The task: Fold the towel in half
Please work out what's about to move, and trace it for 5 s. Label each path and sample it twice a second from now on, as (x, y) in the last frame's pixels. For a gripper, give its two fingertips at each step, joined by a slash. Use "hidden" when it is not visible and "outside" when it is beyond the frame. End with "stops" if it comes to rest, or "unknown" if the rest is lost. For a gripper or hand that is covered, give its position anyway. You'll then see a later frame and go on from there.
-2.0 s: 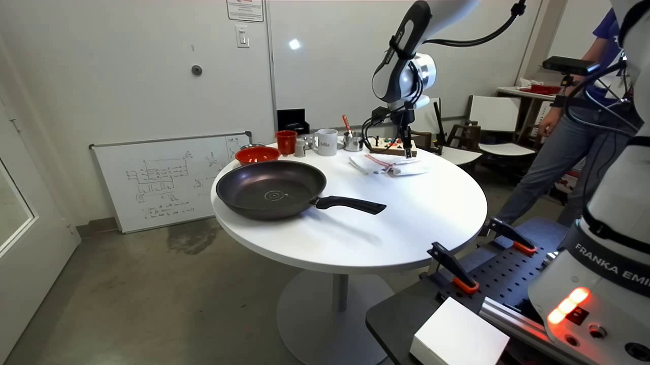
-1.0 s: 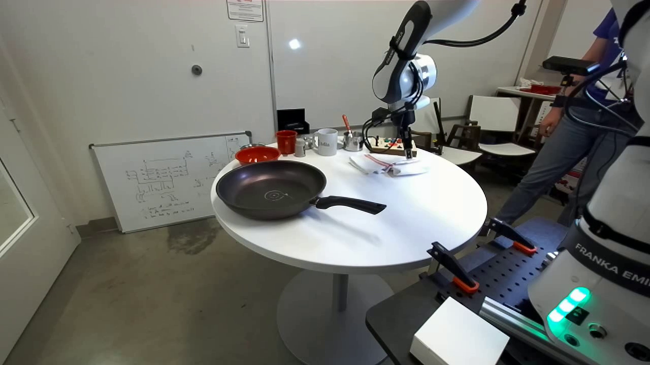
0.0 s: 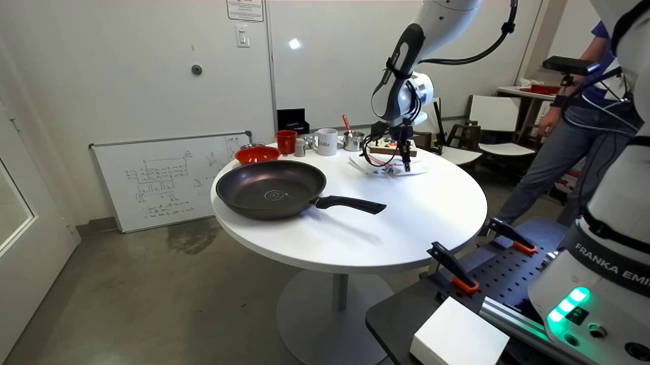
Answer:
white towel with red stripes: (389, 165) (389, 165) (389, 165) (390, 165) (398, 160) (406, 155) (412, 150) (415, 144) (418, 141) (415, 150) (411, 156)
gripper: (408, 171)/(406, 161) (408, 170)/(405, 160) (406, 173)/(405, 162) (408, 174)/(408, 168) (416, 160)/(416, 159) (428, 143)/(427, 143) (431, 135)/(430, 134) (423, 123)/(422, 123) (425, 108)/(424, 108) (427, 124)/(425, 124) (416, 133)/(414, 132)

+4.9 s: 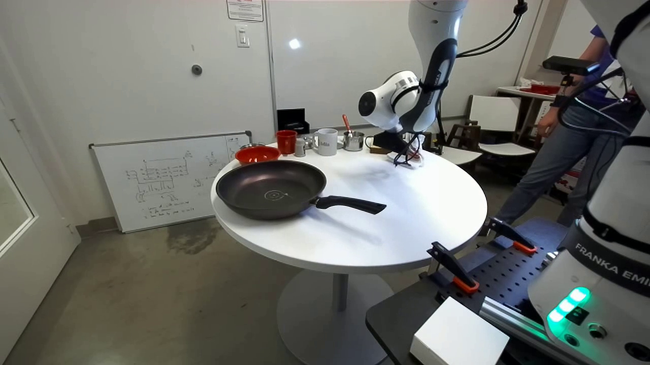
white towel with red stripes: (411, 156) (408, 158) (405, 158) (400, 160) (396, 161) (395, 159) (397, 156) (397, 156) (397, 156) (396, 158) (397, 163)
gripper: (417, 133)/(415, 132) (413, 143)/(411, 142) (411, 151)/(409, 151) (404, 155)/(401, 155) (400, 156)/(393, 157) (405, 150)/(385, 154) (417, 143)/(393, 145) (415, 152)/(390, 150) (407, 150)/(385, 143) (402, 156)/(381, 148) (397, 161)/(386, 158)

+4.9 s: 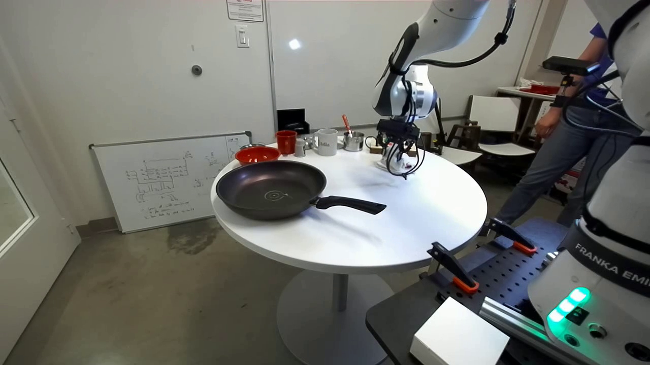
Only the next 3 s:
gripper: (398, 160)/(384, 156) (393, 164)/(390, 164) (394, 170)/(392, 170) (395, 172)/(393, 172) (397, 172)/(389, 171) (407, 160)/(387, 160) (413, 131)/(390, 130)

